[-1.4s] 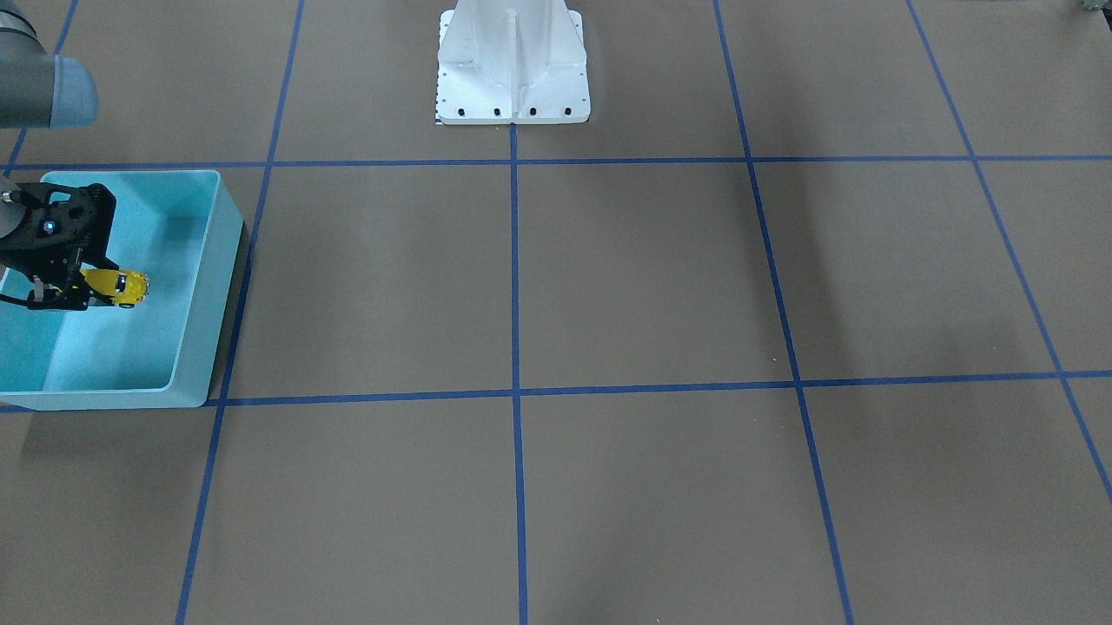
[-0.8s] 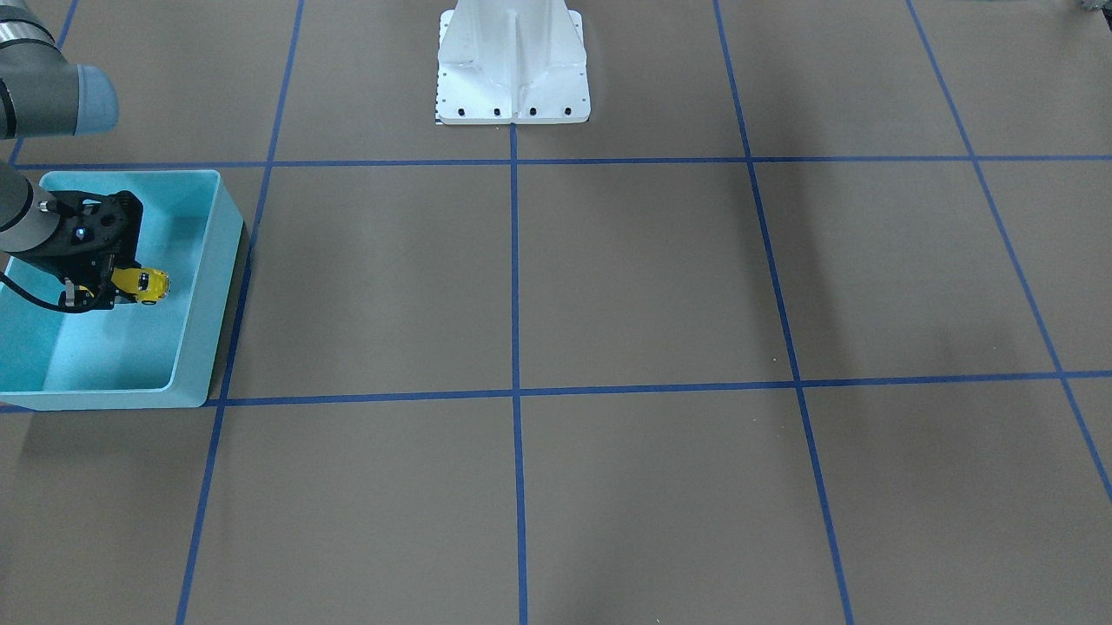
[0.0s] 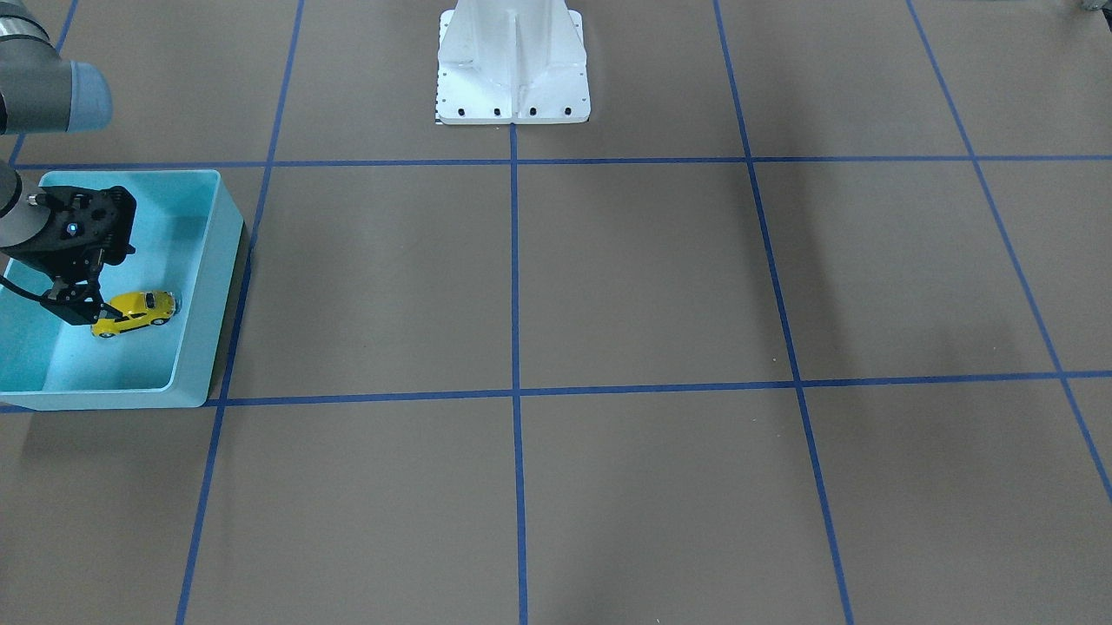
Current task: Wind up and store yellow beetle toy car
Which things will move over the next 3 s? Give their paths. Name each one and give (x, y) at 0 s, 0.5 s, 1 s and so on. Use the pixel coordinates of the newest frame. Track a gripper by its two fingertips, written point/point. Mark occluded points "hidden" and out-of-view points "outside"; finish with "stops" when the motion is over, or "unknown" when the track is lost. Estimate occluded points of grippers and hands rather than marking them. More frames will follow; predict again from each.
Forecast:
robot's right gripper: (121, 248)/(108, 308) (73, 245)/(15, 304) outside outside outside stops

